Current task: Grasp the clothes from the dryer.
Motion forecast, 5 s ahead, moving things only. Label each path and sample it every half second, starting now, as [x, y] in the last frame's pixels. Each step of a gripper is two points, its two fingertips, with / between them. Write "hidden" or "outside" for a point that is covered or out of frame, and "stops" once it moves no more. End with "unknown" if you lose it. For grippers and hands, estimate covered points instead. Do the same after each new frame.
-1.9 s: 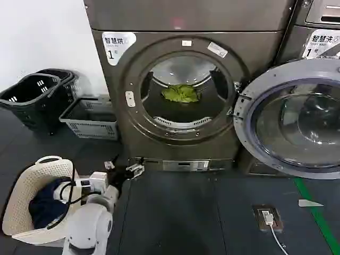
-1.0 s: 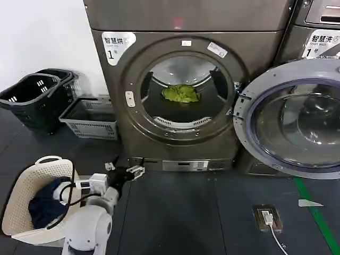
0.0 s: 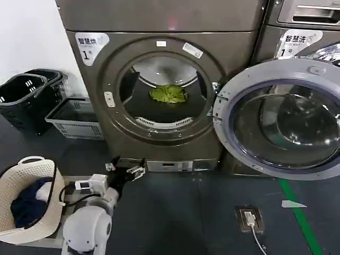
green cloth: [168, 94] [163, 94] [159, 94] [154, 95] [153, 96] [152, 99] [152, 103] [151, 107] [151, 111] [150, 114] [148, 120]

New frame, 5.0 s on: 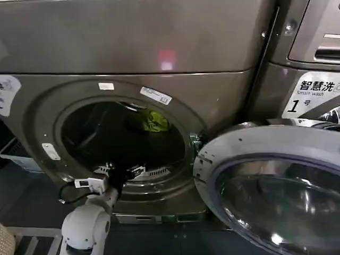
green cloth: [148, 120] [147, 126] hidden hidden hidden hidden hidden hidden hidden hidden hidden
black robot gripper: [119, 156]/[144, 159] [120, 156]/[144, 159] [120, 156]/[144, 159] [121, 155]/[145, 158] [125, 150]/[148, 152] [128, 142]/[150, 145] [131, 133]/[150, 136] [133, 127]/[149, 129] [132, 125]/[147, 127] [130, 127]/[145, 130] [129, 129]/[142, 131]

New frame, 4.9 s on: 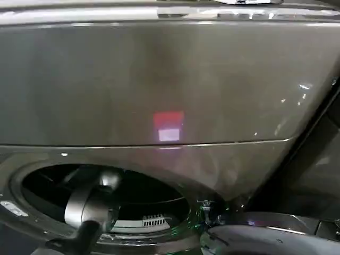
black robot gripper: [129, 129]/[142, 131] [129, 130]/[139, 132] [129, 131]/[135, 132] [131, 127]/[133, 128] [132, 125]/[134, 125] [137, 125]/[139, 125] [139, 127]/[141, 127] [141, 130]/[143, 131] [141, 133]/[143, 134] stops

